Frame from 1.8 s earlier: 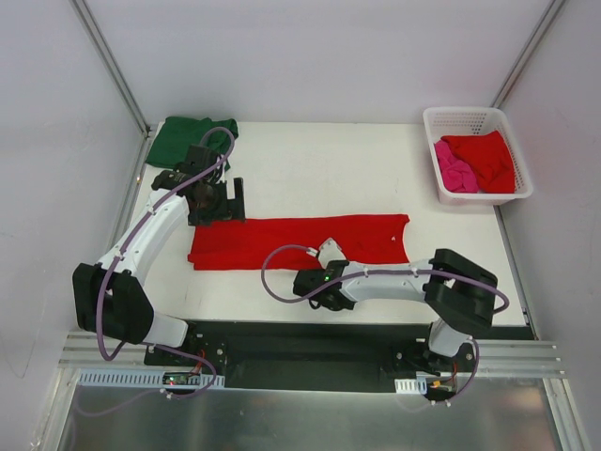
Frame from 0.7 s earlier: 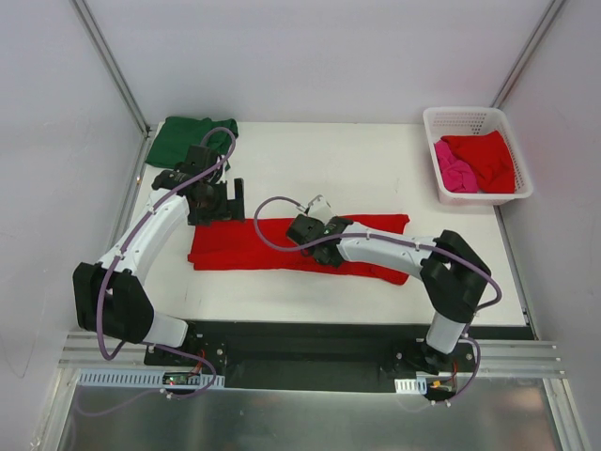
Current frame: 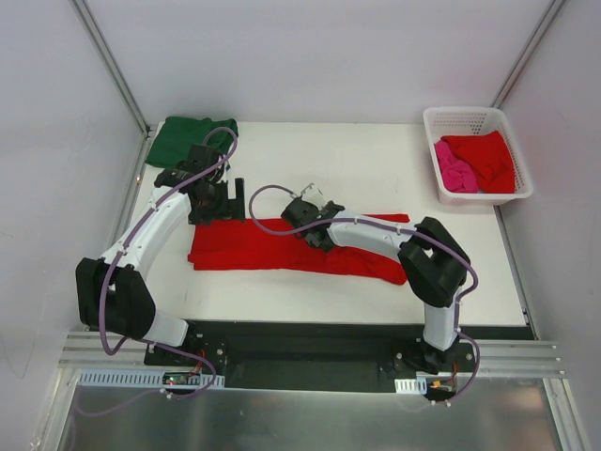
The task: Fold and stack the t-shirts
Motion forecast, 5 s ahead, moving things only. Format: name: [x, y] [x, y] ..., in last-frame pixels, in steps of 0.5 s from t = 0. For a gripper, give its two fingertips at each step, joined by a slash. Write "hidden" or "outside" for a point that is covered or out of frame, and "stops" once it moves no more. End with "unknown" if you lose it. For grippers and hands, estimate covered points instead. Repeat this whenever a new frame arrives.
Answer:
robot's right gripper: [338, 234]/[347, 229] [351, 224]/[351, 224] [348, 264]/[348, 264] [340, 260]/[340, 260] [343, 251]/[343, 251] [343, 241]/[343, 241] [345, 234]/[345, 234] [350, 229]/[350, 229] [355, 212]/[355, 212] [364, 210]/[364, 210] [356, 226]/[356, 226]

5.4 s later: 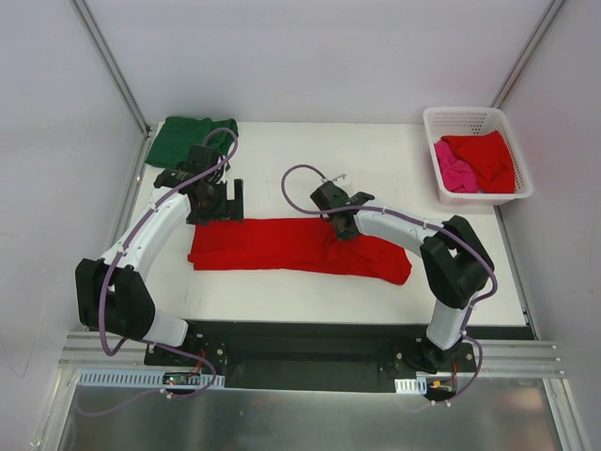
robot's left gripper: [209, 222]/[242, 221] [207, 222]/[241, 220] [206, 221]/[240, 220] [207, 221]/[240, 220] [256, 227]/[284, 226] [321, 246]/[343, 249] [314, 260]/[336, 261] [317, 256]/[332, 256] [319, 256]/[332, 256] [324, 251]/[334, 251] [325, 252]/[334, 252]
robot's right gripper: [354, 232]/[354, 232] [346, 232]/[346, 232] [324, 222]/[324, 222] [344, 219]/[344, 219] [363, 247]/[363, 247] [379, 245]/[389, 246] [379, 256]/[388, 257] [375, 256]/[384, 257] [375, 254]/[383, 256] stops

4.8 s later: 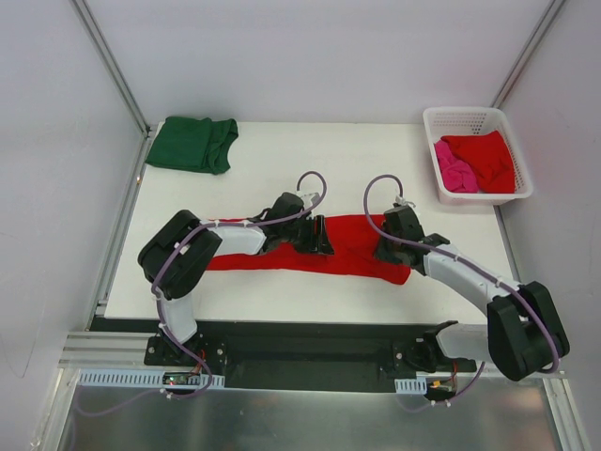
robot's right gripper: [374, 253]/[379, 254] [375, 254]/[379, 255] [377, 253]/[377, 253] [384, 252]/[384, 252] [382, 248]/[391, 251] [375, 247]/[384, 250] [371, 249]/[380, 252] [371, 250]/[377, 252] [372, 252]/[379, 254] [373, 254]/[377, 256] [371, 255]/[373, 256]

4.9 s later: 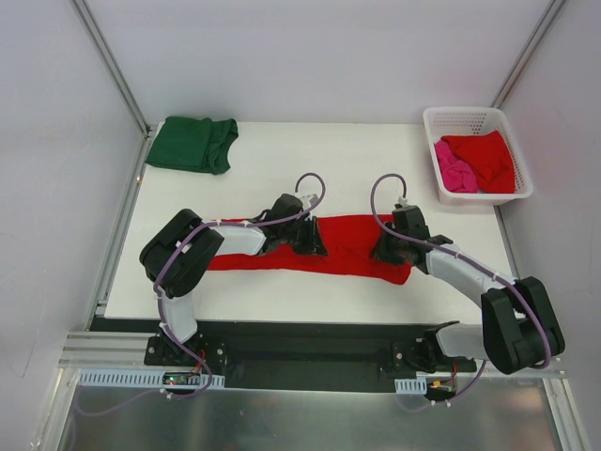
robot's left gripper: [327, 253]/[328, 253] [324, 252]/[325, 252] [319, 251]/[320, 251] [309, 247]/[331, 247] [302, 239]/[325, 242] [293, 243]/[301, 244] [283, 248]/[284, 248] [290, 241]/[290, 241] [287, 252]/[287, 252] [282, 226]/[282, 226] [247, 215]/[247, 214]
robot's right gripper: [371, 255]/[374, 256] [379, 257]/[379, 257] [385, 256]/[385, 256] [390, 253]/[398, 256] [392, 247]/[398, 249] [374, 250]/[374, 250] [352, 258]/[352, 258] [341, 245]/[341, 245] [342, 251]/[342, 251] [354, 271]/[354, 271] [356, 286]/[356, 286]

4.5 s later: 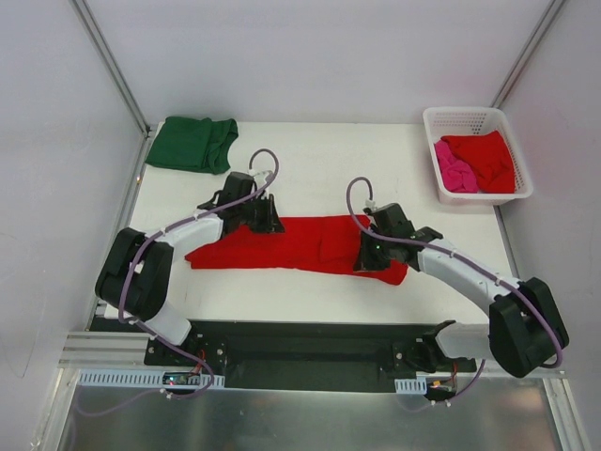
long folded red t-shirt: [302, 244] [300, 244] [298, 244] [293, 246] [288, 251] [293, 252] [299, 255] [306, 256] stops
robot's left gripper: [283, 228]/[284, 228] [248, 213]/[249, 213] [241, 223]/[242, 223] [238, 237]/[238, 237] [241, 254]/[242, 254] [259, 274]/[260, 274] [274, 286]/[275, 286] [271, 260]/[300, 263] [268, 243]/[301, 251] [240, 225]/[273, 225] [201, 221]/[232, 210]
robot's right gripper: [354, 269]/[354, 269] [355, 286]/[355, 286] [370, 266]/[370, 266] [365, 255]/[365, 255] [364, 241]/[364, 241] [359, 220]/[359, 220] [348, 199]/[348, 199] [363, 201]/[368, 200] [352, 218]/[360, 217] [326, 238]/[326, 238] [309, 246]/[309, 246]

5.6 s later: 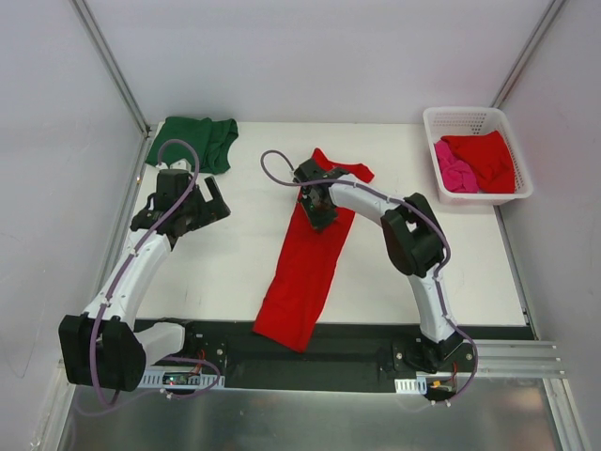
long folded red t-shirt: [312, 250] [327, 227] [331, 224] [332, 224] [332, 224] [332, 224] [332, 224] [331, 224] [326, 225] [316, 226] [313, 226]
robot's left gripper: [198, 221]/[228, 209] [199, 223]/[229, 211] [217, 216]/[244, 207] [250, 202]/[273, 196] [248, 202]/[272, 198] [248, 202]/[272, 198] [247, 202]/[271, 198] [246, 203]/[270, 199] [241, 206]/[265, 202] [238, 209]/[263, 205] [237, 209]/[261, 205]
robot's right gripper: [320, 231]/[320, 231] [338, 207]/[338, 207] [347, 197]/[347, 197] [364, 201]/[364, 201] [388, 176]/[388, 176] [394, 185]/[394, 185] [380, 186]/[380, 186] [373, 189]/[373, 189] [360, 190]/[360, 190] [331, 196]/[331, 196] [353, 185]/[353, 185]

